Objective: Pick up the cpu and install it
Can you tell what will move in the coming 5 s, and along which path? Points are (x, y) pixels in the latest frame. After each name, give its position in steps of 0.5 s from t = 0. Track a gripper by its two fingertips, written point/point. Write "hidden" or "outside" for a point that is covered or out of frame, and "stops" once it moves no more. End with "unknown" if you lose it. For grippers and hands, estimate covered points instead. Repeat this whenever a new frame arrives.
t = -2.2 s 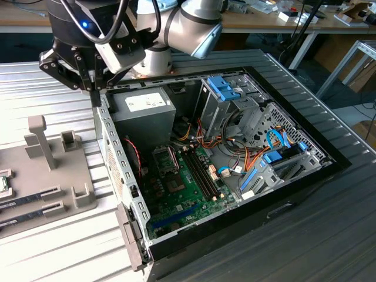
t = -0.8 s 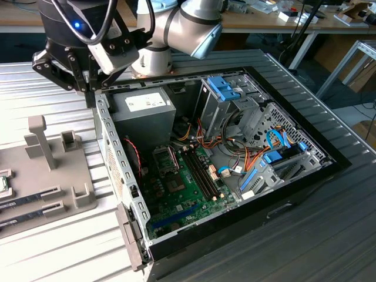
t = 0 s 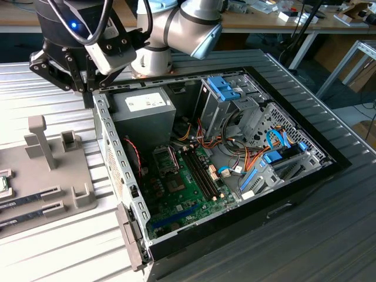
gripper: (88, 103)/(87, 103) (86, 104)/(85, 104) (85, 104)/(84, 104) (83, 104)/(83, 104) (82, 104)/(81, 104) (80, 105)/(79, 105) (73, 106)/(73, 106) (72, 106)/(71, 106) (70, 106)/(70, 106) stops

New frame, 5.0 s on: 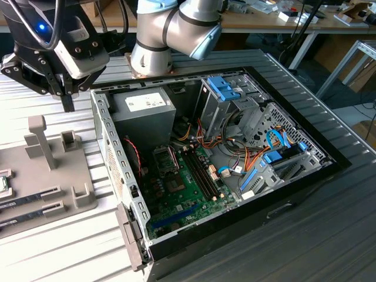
gripper: (68, 107)/(68, 107) (67, 107)/(67, 107) (65, 107)/(65, 107) (62, 108)/(61, 108) (58, 109)/(58, 109) (55, 109)/(55, 109) (53, 110)/(52, 110) (49, 111)/(49, 111) (46, 112)/(46, 112) (44, 113)/(43, 113) (41, 114)/(41, 114)

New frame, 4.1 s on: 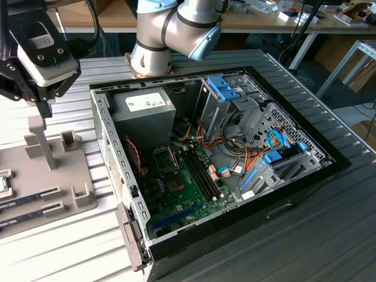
gripper: (45, 113)/(45, 113) (43, 114)/(43, 114) (41, 114)/(40, 114) (37, 115)/(37, 115) (35, 116)/(34, 116) (32, 117)/(32, 117) (30, 118)/(30, 118) (29, 119)/(29, 119) (28, 119)/(28, 119) stops

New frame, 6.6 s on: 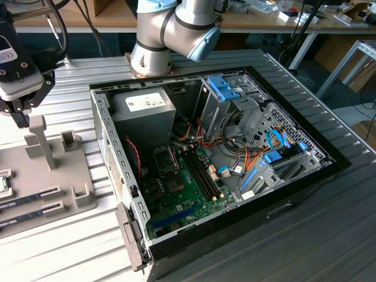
gripper: (23, 122)/(22, 122) (21, 123)/(21, 123) (20, 123)/(20, 123) (19, 124)/(19, 124) (18, 125)/(17, 125) (16, 125)/(16, 125) (15, 126)/(15, 126) (14, 127)/(14, 127) (13, 127)/(12, 127) (11, 128)/(11, 128) (10, 129)/(10, 129)

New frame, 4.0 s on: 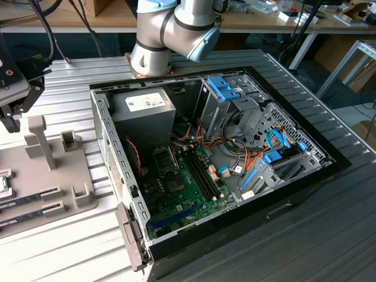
gripper: (13, 127)/(12, 127) (11, 128)/(11, 128) (10, 129)/(10, 129) (9, 130)/(9, 130) (9, 130)/(8, 131) (8, 131)/(8, 131) (8, 132)/(7, 132) (7, 133)/(7, 133) (7, 133)/(6, 133) (7, 134)/(7, 134) (6, 137)/(6, 137)

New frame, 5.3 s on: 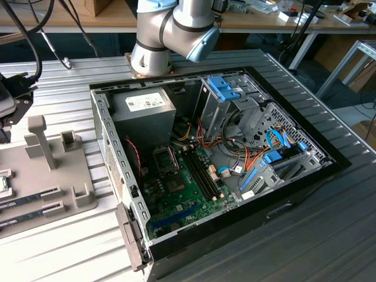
gripper: (2, 138)/(2, 138) outside outside outside outside outside outside outside outside outside outside

